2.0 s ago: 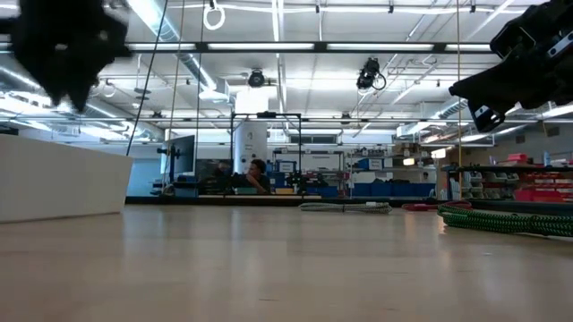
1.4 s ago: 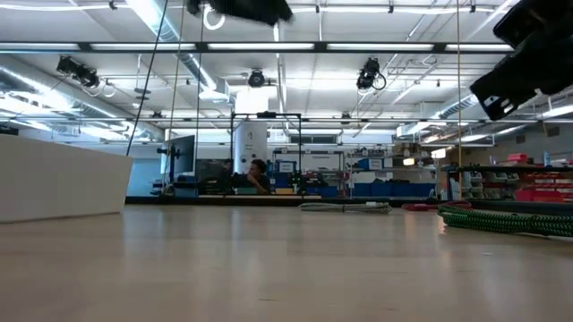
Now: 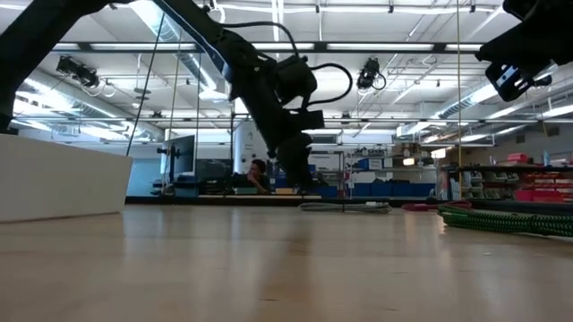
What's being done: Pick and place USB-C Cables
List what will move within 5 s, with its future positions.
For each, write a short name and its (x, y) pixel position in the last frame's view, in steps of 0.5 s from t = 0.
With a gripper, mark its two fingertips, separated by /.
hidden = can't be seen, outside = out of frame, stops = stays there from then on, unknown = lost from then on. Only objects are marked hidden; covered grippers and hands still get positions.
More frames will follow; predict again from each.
grey coiled cable: (346, 207) (346, 207) (346, 207) (348, 207) (352, 207) (334, 188) (229, 93) hidden hidden hidden hidden
robot's left gripper: (306, 187)/(311, 190) (297, 192)/(298, 193) (317, 166)/(320, 165) (369, 175)/(376, 177) (365, 216)/(372, 220) (389, 187)/(391, 187) (281, 86)/(283, 87) (137, 107)/(140, 108) (70, 174)/(73, 175) (56, 178)/(66, 183) (89, 96)/(111, 102)
robot's right gripper: (480, 56)/(480, 57) (482, 54)/(482, 54) (488, 51)/(487, 51) (490, 27)/(490, 28) (498, 20)/(498, 21) (498, 19)/(498, 19) (511, 8)/(511, 9) (518, 4)/(517, 4) outside stops

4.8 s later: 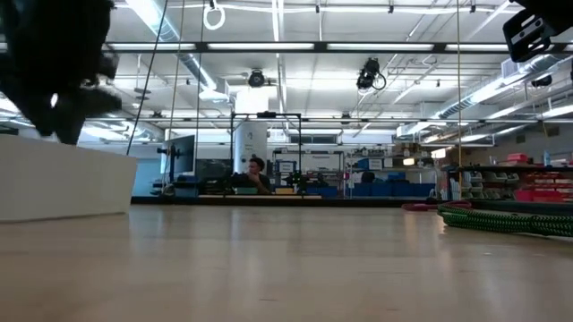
green braided cable: (509, 221) (509, 221) (509, 221) (510, 222) (501, 220) (433, 184) (239, 113) (163, 78) (61, 123) (16, 131) hidden
robot's left gripper: (48, 137)/(69, 149) (197, 63)/(214, 56) (387, 107)/(399, 100) (476, 206)/(486, 211) (467, 239)/(468, 240) (376, 169)/(376, 170) (203, 93)/(204, 94) (131, 69)/(133, 69) (19, 100)/(22, 101) outside/(1, 129) (29, 140)/(46, 143)

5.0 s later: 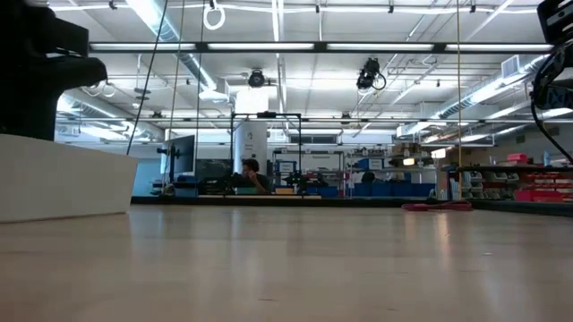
dark blue coiled cable: hidden hidden hidden hidden hidden hidden hidden (503, 16) (459, 34) (422, 40) (411, 45)
robot's left gripper: (29, 140)/(46, 143) (116, 70)/(138, 59) (245, 22)/(263, 11) (282, 92)/(301, 89) (286, 115)/(304, 116) (290, 125)/(309, 126) (301, 125)/(321, 124) (407, 41)/(424, 31) (413, 58)/(439, 16) (423, 46)/(451, 11) (431, 46)/(440, 35)
robot's right gripper: outside outside outside outside outside outside (545, 119)/(544, 120) outside outside outside outside

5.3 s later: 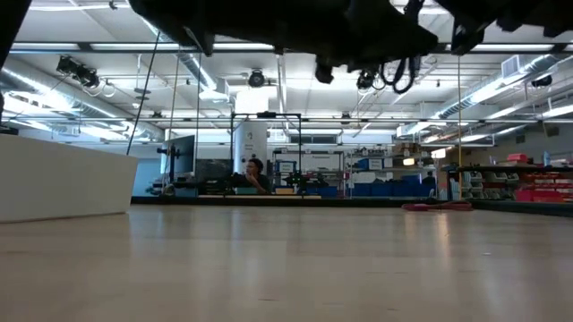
dark blue coiled cable: (405, 46) (221, 76) (89, 101) hidden hidden hidden hidden hidden hidden hidden hidden
robot's left gripper: (433, 38)/(435, 36) (249, 83)/(251, 82) (53, 106)/(56, 107) (0, 152)/(3, 153) (4, 167)/(7, 170) outside (196, 71)/(213, 62) (303, 37)/(317, 27) (313, 56)/(328, 47) (313, 56)/(328, 47) (311, 60)/(326, 52)
robot's right gripper: outside outside outside/(446, 1) outside/(447, 5) outside/(447, 6) outside outside outside outside (424, 148)/(421, 147) (445, 203)/(432, 196)

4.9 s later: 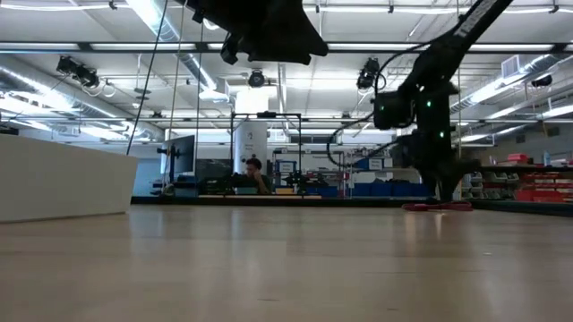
red coiled cable: (437, 206) (398, 168) (360, 130) (379, 46) (387, 25) (346, 30) (259, 37) (87, 84) hidden hidden hidden
robot's left gripper: (312, 58)/(327, 50) (311, 57)/(326, 49) (288, 61)/(303, 56) (335, 75)/(352, 62) (382, 36)/(406, 4) (396, 23)/(399, 19) (286, 31)/(287, 30) (57, 106)/(60, 106) (12, 171)/(26, 174) (133, 89)/(150, 80) (256, 42)/(261, 36)
robot's right gripper: (441, 196)/(429, 188) (442, 209)/(436, 207) (370, 163)/(369, 163) outside outside outside outside outside outside outside (471, 3)/(471, 3)

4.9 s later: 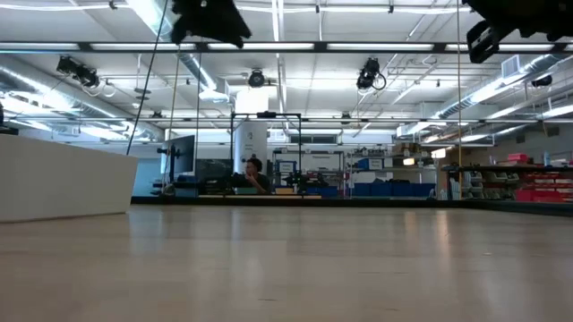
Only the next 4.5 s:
robot's left gripper: (242, 45)/(249, 37) (258, 69)/(258, 69) (193, 65)/(193, 65) (162, 49)/(161, 49) (148, 66)/(148, 66) (154, 77)/(154, 77) (151, 68)/(150, 68) (150, 73)/(148, 71) (147, 76)/(145, 74) (140, 60)/(138, 58)
robot's right gripper: outside (472, 26)/(472, 26) (471, 37)/(471, 37) (460, 44)/(460, 44) (440, 67)/(440, 67) (438, 67)/(438, 67) (440, 88)/(440, 89) stops

